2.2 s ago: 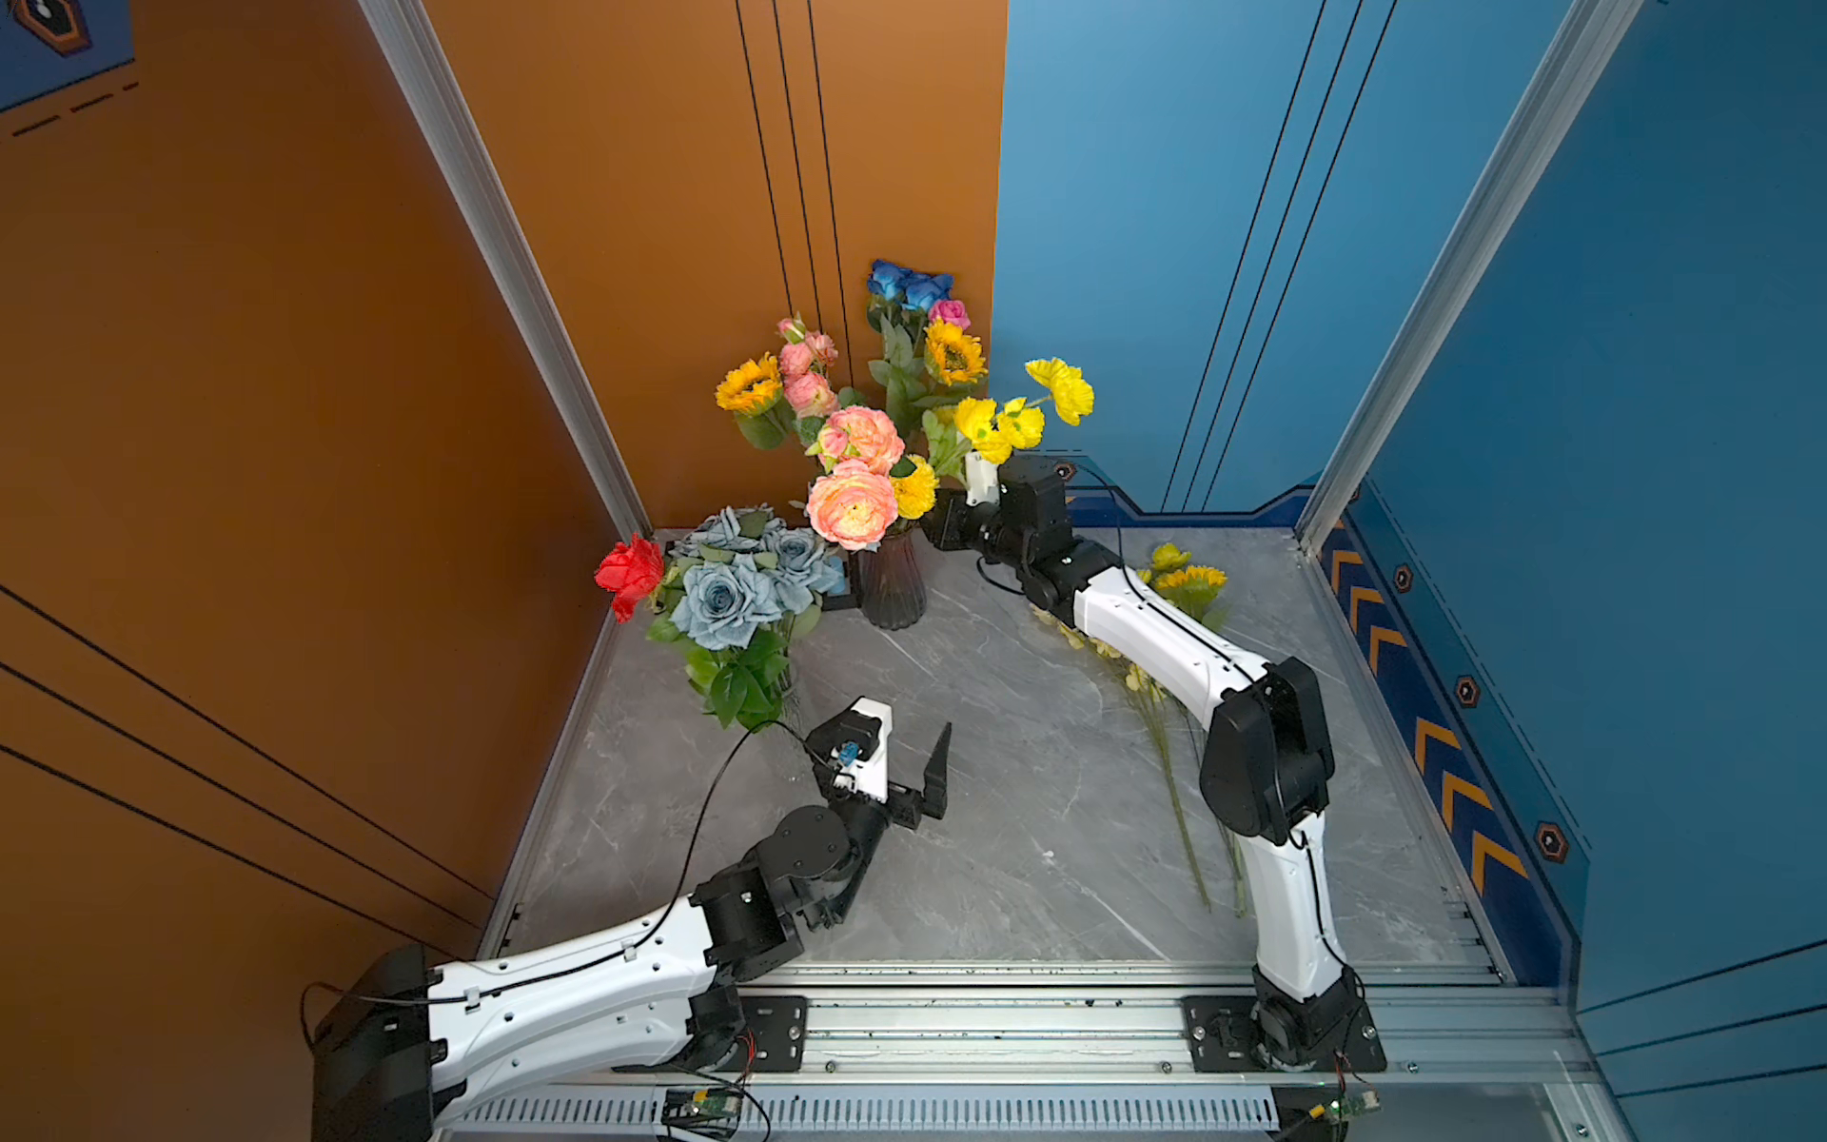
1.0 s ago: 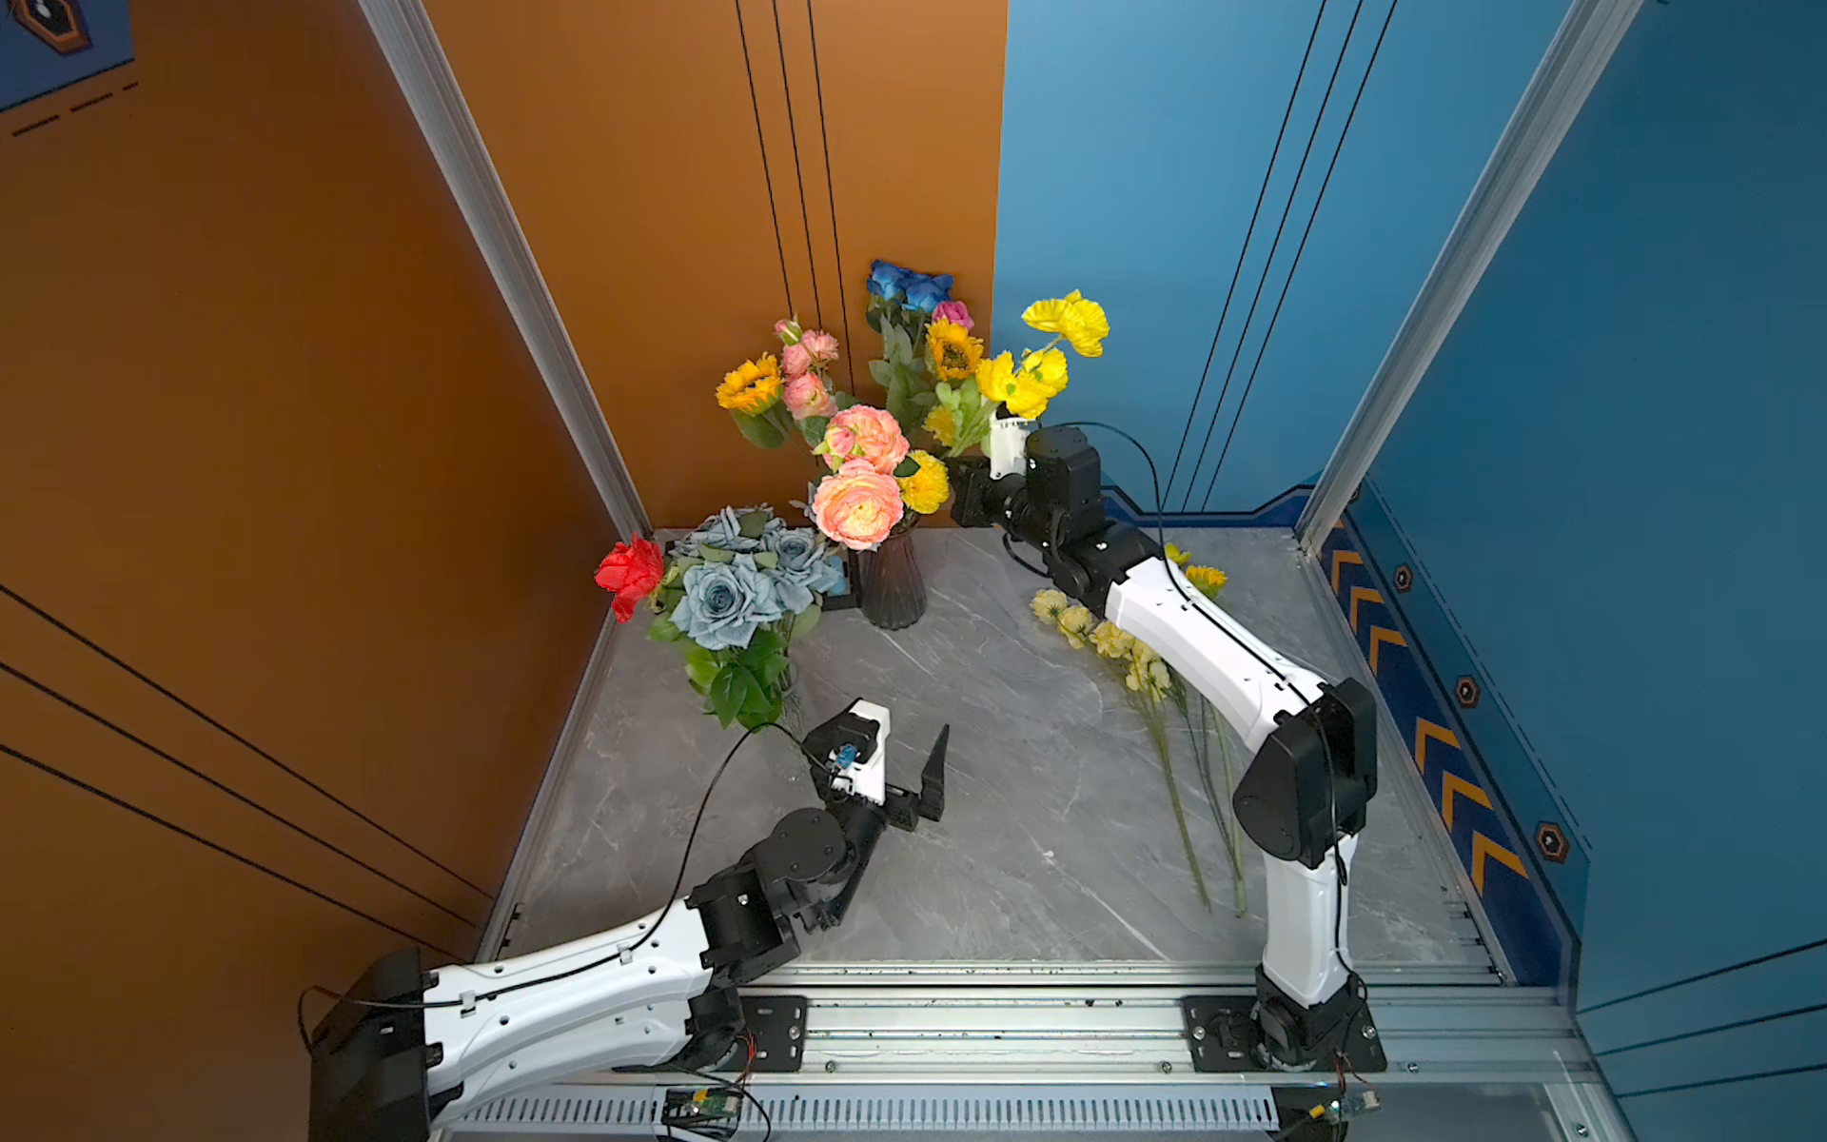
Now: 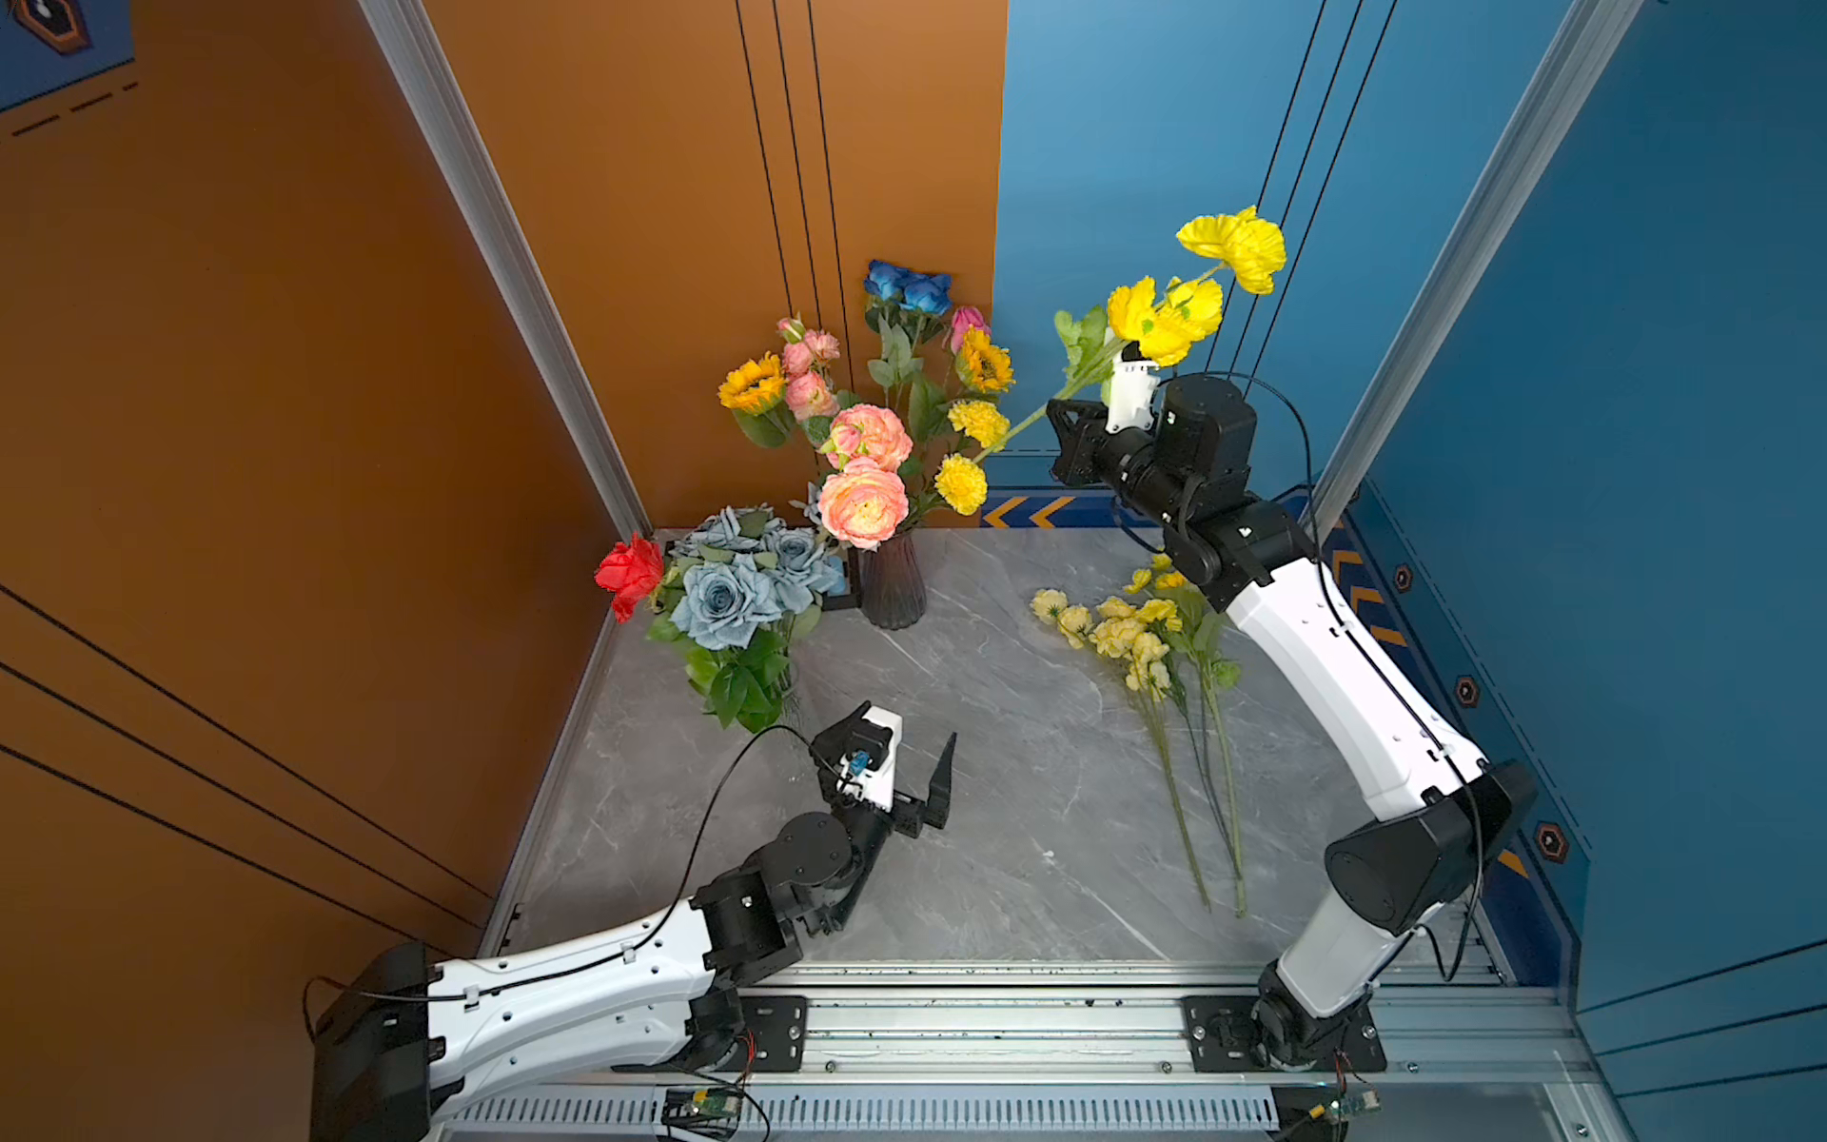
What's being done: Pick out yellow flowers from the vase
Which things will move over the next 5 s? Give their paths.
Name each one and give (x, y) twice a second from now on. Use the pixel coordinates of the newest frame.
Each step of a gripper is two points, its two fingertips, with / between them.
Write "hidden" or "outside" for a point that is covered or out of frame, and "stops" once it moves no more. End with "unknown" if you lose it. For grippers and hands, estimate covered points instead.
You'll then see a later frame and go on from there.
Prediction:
yellow poppy stem: (1156, 323) (1163, 316) (1170, 311) (1197, 306) (1260, 292) (1275, 331) (1209, 458) (1179, 561) (1175, 593) (1168, 618) (1153, 632)
robot's left gripper: (871, 705)/(953, 737) (873, 706)/(955, 739) (871, 701)/(955, 734) (868, 700)/(951, 732) (866, 698)/(950, 732) (866, 698)/(951, 733) (869, 699)/(953, 739) (889, 711)/(970, 760) (920, 727)/(994, 778) stops
robot's right gripper: (1051, 406)/(1055, 406) (1054, 410)/(1058, 409) (1059, 418)/(1063, 418) (1087, 418)/(1091, 418) (1139, 412)/(1143, 412) (1214, 489)/(1220, 489) (1229, 595)/(1234, 594) (1182, 641)/(1186, 641) (1174, 656)/(1178, 656) (1163, 653)/(1187, 654) (1133, 620)/(1201, 626)

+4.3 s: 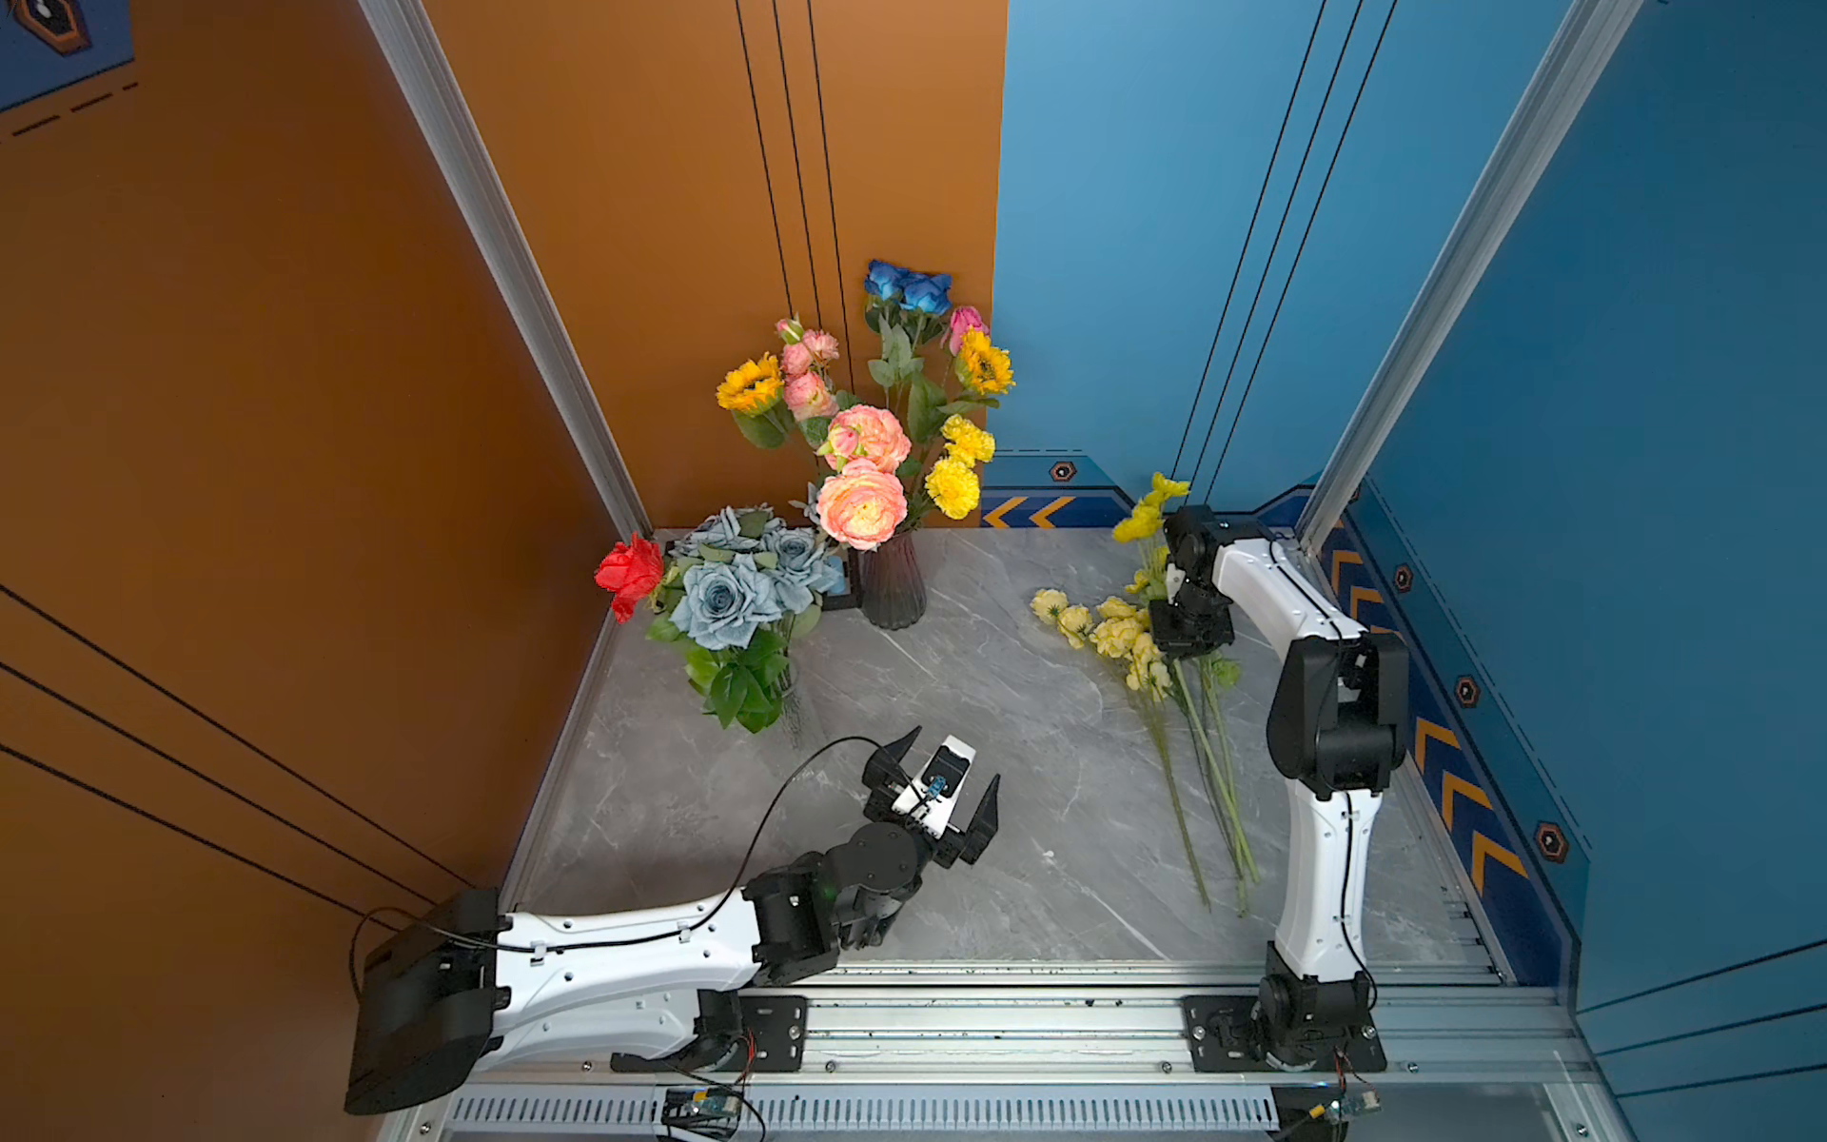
yellow poppy stem: (1173, 614) (1158, 627) (1143, 640) (1131, 651) stops
robot's left gripper: (921, 731)/(995, 778) (917, 732)/(991, 773) (876, 723)/(956, 741) (854, 720)/(930, 717) (840, 710)/(911, 699) (819, 711)/(887, 698) (794, 717)/(860, 699) (802, 712)/(867, 696) (841, 689)/(907, 679) (852, 668)/(917, 657) (849, 658)/(913, 647)
robot's right gripper: (1170, 657)/(1181, 657) (1138, 645)/(1201, 649) (1111, 598)/(1178, 610) (1029, 617)/(1081, 635) (1019, 623)/(1066, 642) (1021, 616)/(1067, 636) (1001, 622)/(1046, 643) (964, 582)/(1002, 611) (939, 536)/(962, 575) (931, 506)/(945, 547) (916, 512)/(933, 551)

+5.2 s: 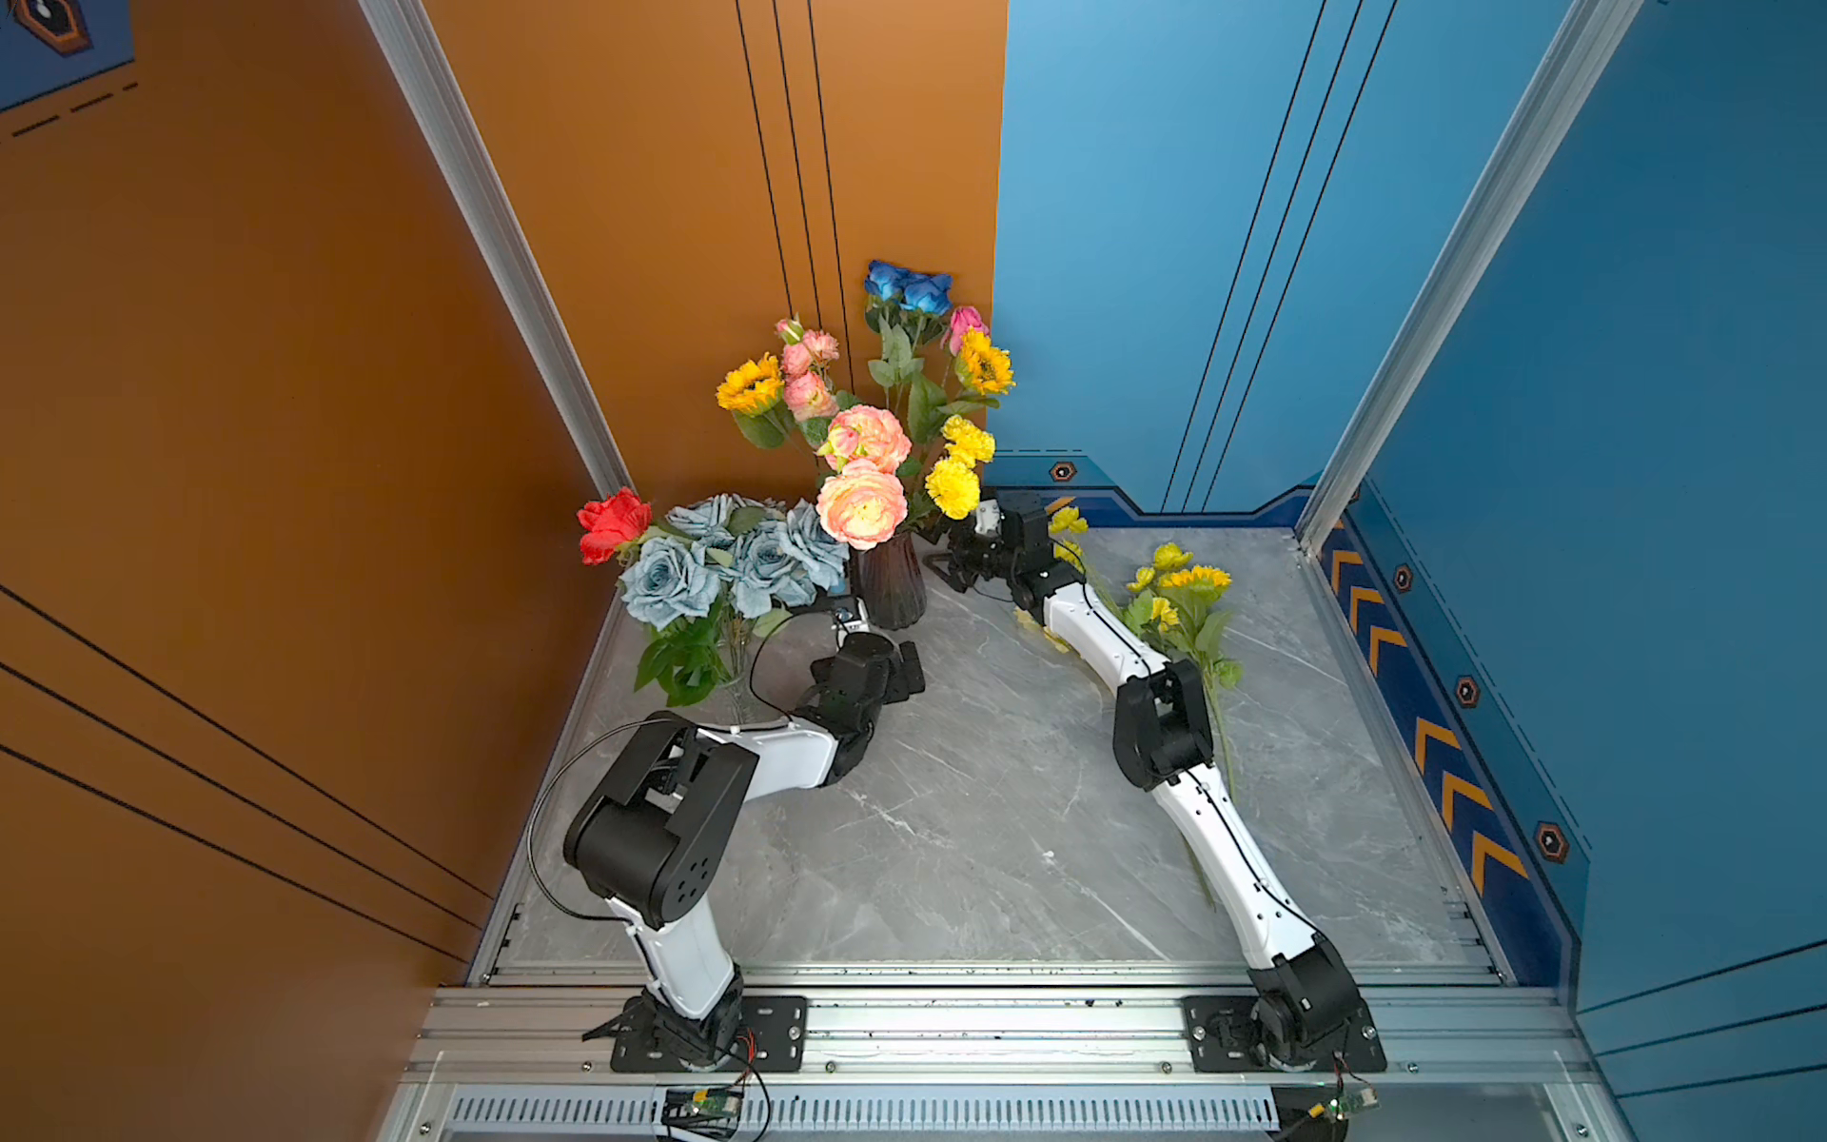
bright yellow carnation: (948, 497) (933, 511) (882, 542) (864, 554) (861, 556) stops
dark vase with mixed flowers: (876, 457) (872, 463) (851, 481) (842, 486) stops
robot's left gripper: (846, 657)/(909, 646) (842, 652)/(904, 640) (836, 655)/(899, 642) (835, 655)/(898, 644) (834, 654)/(896, 644) (827, 670)/(890, 659) (828, 678)/(891, 670) (858, 689)/(923, 695) (850, 685)/(917, 695) stops
robot's right gripper: (906, 519)/(925, 557) (903, 543)/(925, 579) (890, 567)/(919, 602) (882, 531)/(910, 561) (886, 568)/(917, 598) (885, 583)/(919, 609) (936, 623)/(977, 641) (935, 613)/(977, 613) (893, 595)/(929, 588) (877, 558)/(904, 553) (863, 537)/(885, 534)

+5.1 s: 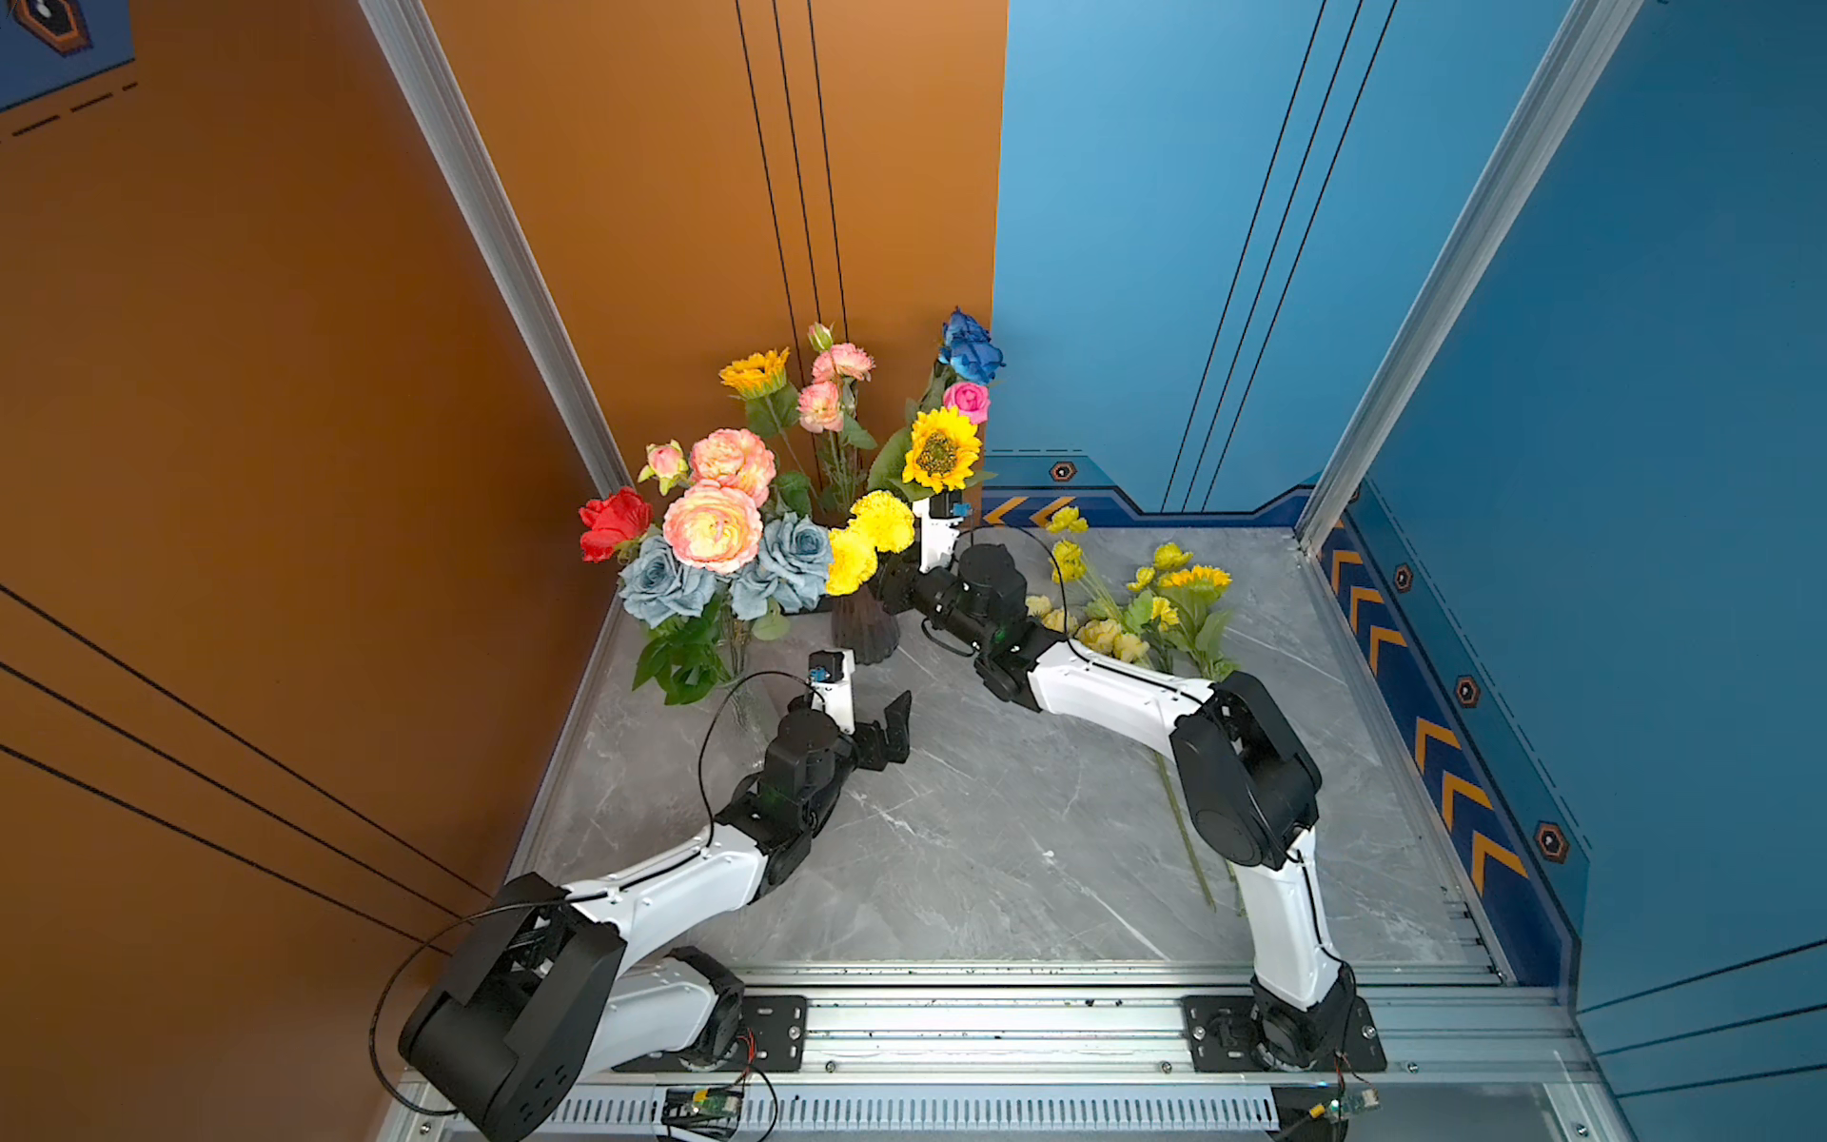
bright yellow carnation: (848, 565) (865, 560) (891, 542) (895, 547) (904, 544) (925, 532) (927, 536) (931, 542) (933, 545) (929, 541) (904, 528)
robot's left gripper: (841, 688)/(908, 696) (840, 688)/(908, 696) (840, 688)/(908, 696) (840, 689)/(907, 695) (861, 608)/(918, 608) (873, 584)/(929, 597) (886, 579)/(941, 605) (871, 545)/(920, 566) (879, 546)/(914, 561) (891, 547)/(908, 555) (892, 546)/(895, 548)
robot's right gripper: (854, 544)/(872, 540) (868, 542)/(872, 542) (886, 524)/(889, 524) (888, 528)/(892, 527) (896, 529)/(900, 528) (909, 521)/(913, 520) (910, 528)/(913, 527) (914, 534)/(917, 534) stops

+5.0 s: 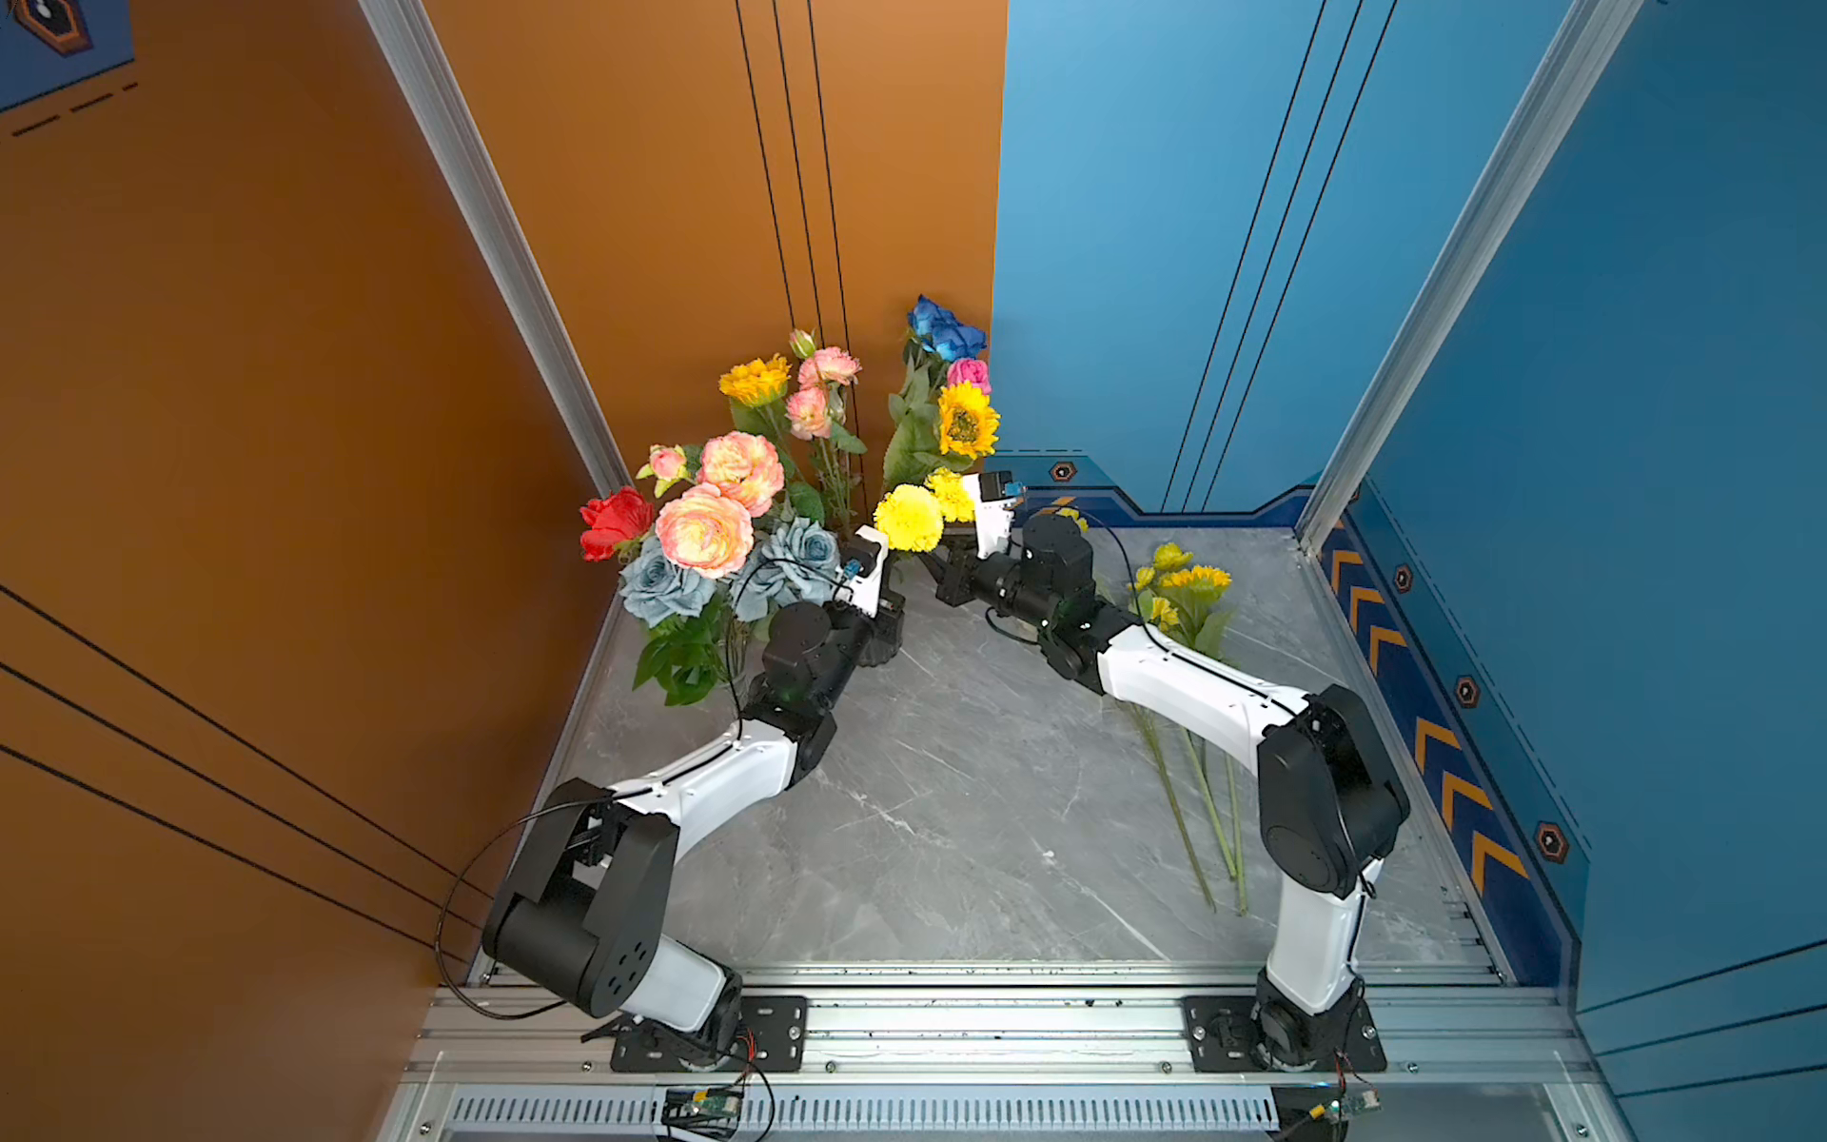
bright yellow carnation: (905, 528) (894, 528) (890, 529) (887, 531) (873, 528) (862, 522) (854, 494) (835, 460) (855, 476) (868, 491) (898, 479)
robot's left gripper: (892, 547)/(896, 548) (885, 547)/(888, 548) (884, 543)/(887, 544) (882, 546)/(884, 547) (874, 545)/(877, 546) (870, 543)/(873, 544) (868, 519)/(871, 520) (878, 497)/(881, 498) (897, 519)/(899, 520) (908, 537)/(910, 538) (890, 541)/(944, 563)
robot's right gripper: (913, 543)/(916, 542) (911, 539)/(914, 539) (886, 561)/(902, 557) (884, 562)/(911, 557) (891, 567)/(943, 555) (923, 582)/(981, 560) (936, 618)/(995, 576) (941, 590)/(1004, 541) (940, 571)/(993, 525) (922, 576)/(942, 558) (933, 572)/(936, 570)

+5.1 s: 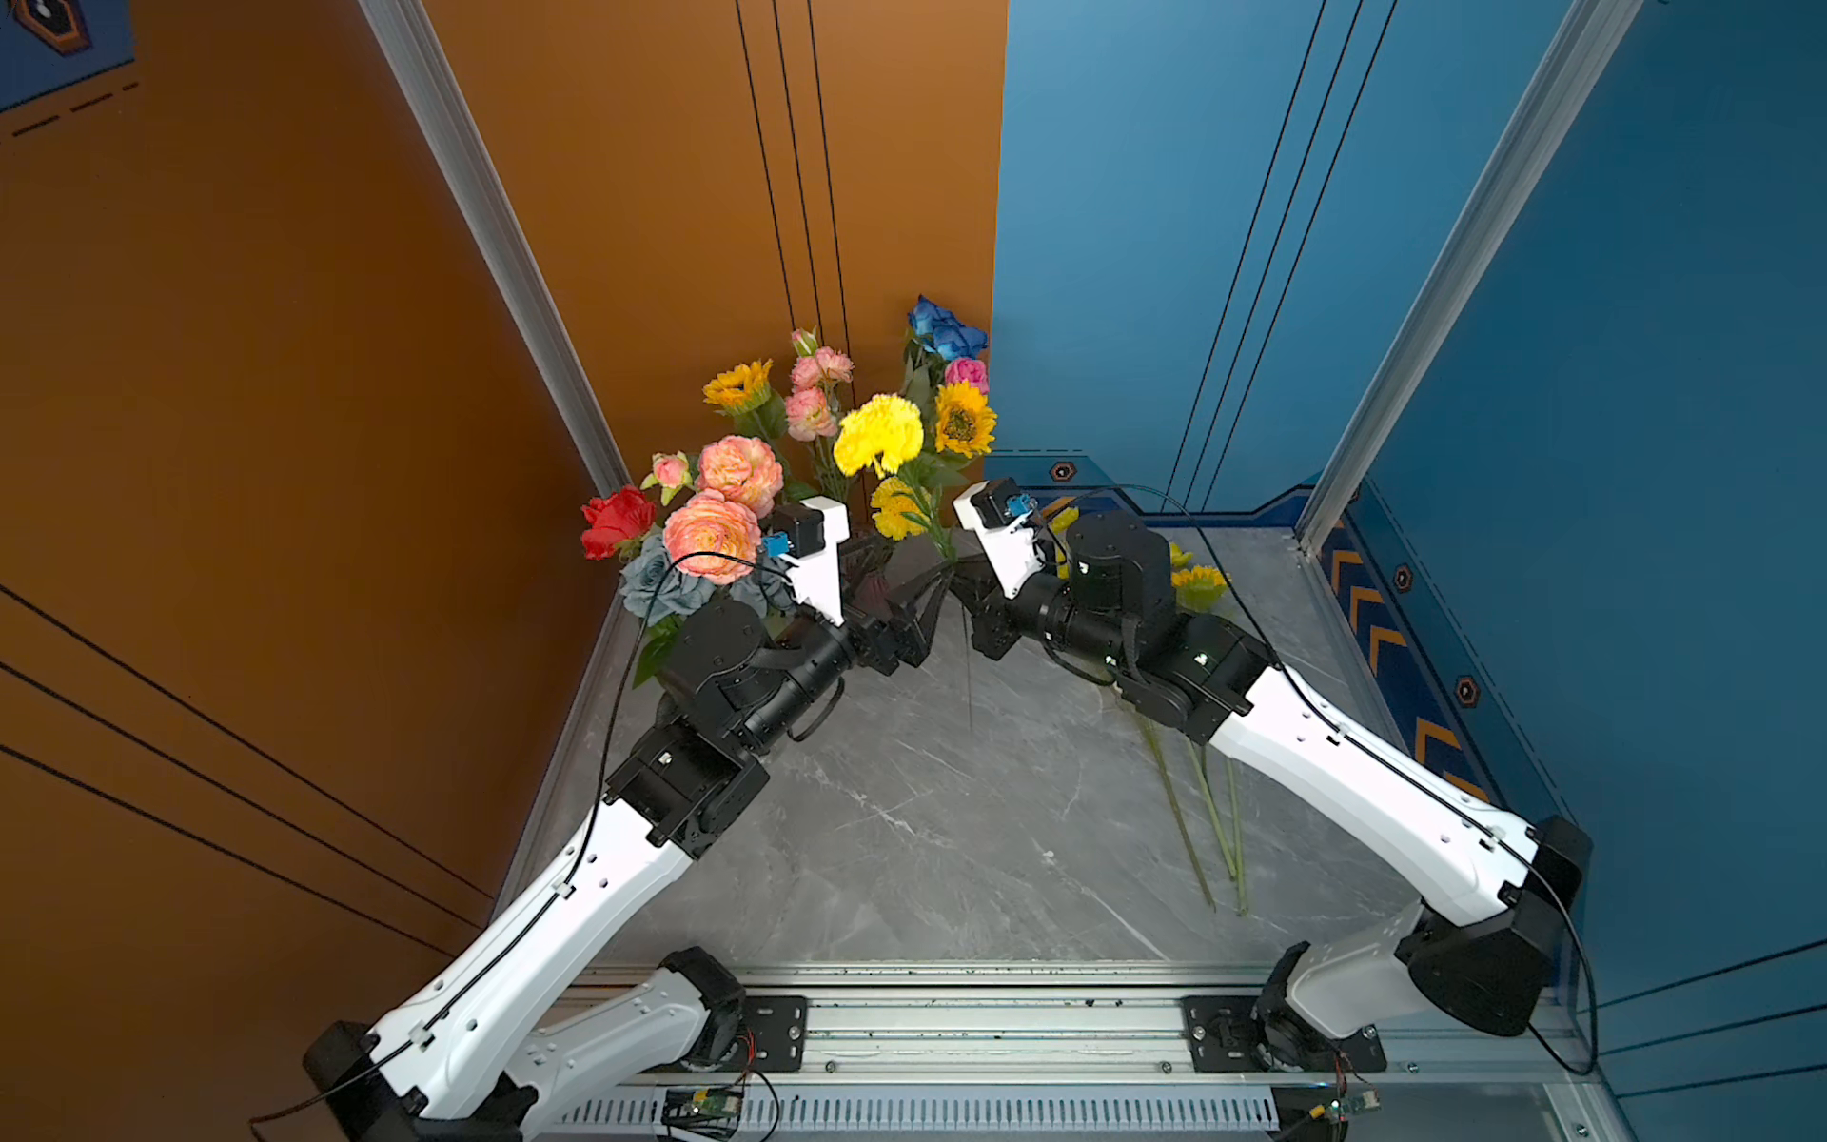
bright yellow carnation: (902, 477) (1031, 457) (1113, 484) (1106, 571) (1102, 609) (1082, 629) (1051, 661) stops
robot's left gripper: (884, 538)/(952, 567) (881, 538)/(957, 572) (883, 543)/(958, 580) (883, 547)/(958, 589) (887, 557)/(960, 600) (893, 567)/(965, 608) (884, 564)/(962, 598) (893, 584)/(970, 615) (862, 556)/(933, 573) (872, 536)/(921, 547) (880, 521)/(910, 527)
robot's right gripper: (937, 570)/(939, 568) (1033, 543)/(1035, 541) (1120, 578)/(1123, 577) (1123, 649)/(1125, 648) (1136, 682)/(1138, 682) (1124, 695)/(1155, 685) (1100, 657)/(1162, 644) (1063, 618)/(1129, 613) stops

